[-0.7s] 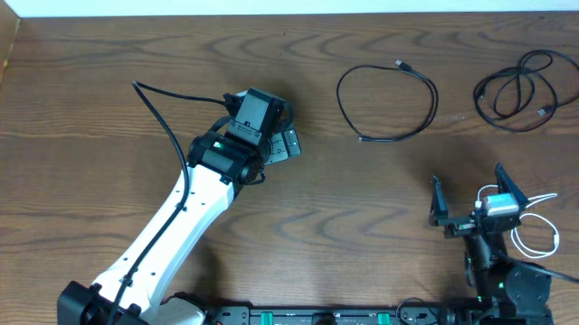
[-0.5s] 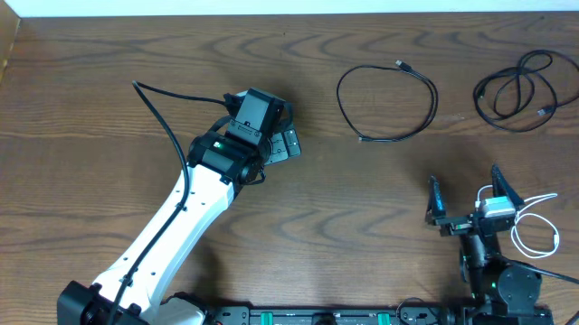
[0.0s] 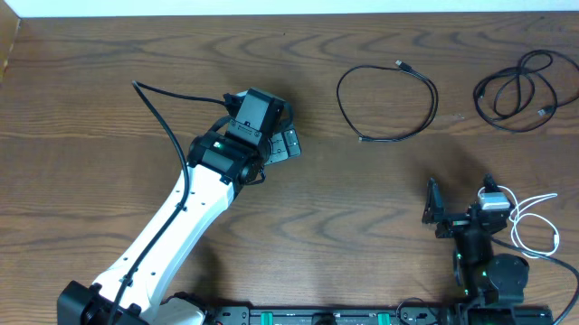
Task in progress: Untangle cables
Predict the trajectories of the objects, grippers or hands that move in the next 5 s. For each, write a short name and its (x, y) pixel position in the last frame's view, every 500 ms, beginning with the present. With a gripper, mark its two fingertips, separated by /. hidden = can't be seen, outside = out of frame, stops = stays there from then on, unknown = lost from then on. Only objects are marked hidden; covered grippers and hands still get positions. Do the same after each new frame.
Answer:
robot's left gripper: (244, 148)/(289, 135) (244, 147)/(289, 135) (238, 152)/(284, 144) (205, 164)/(252, 161) (165, 195)/(210, 183) (153, 200)/(195, 185) (145, 193)/(190, 179) (163, 185)/(211, 183) stops

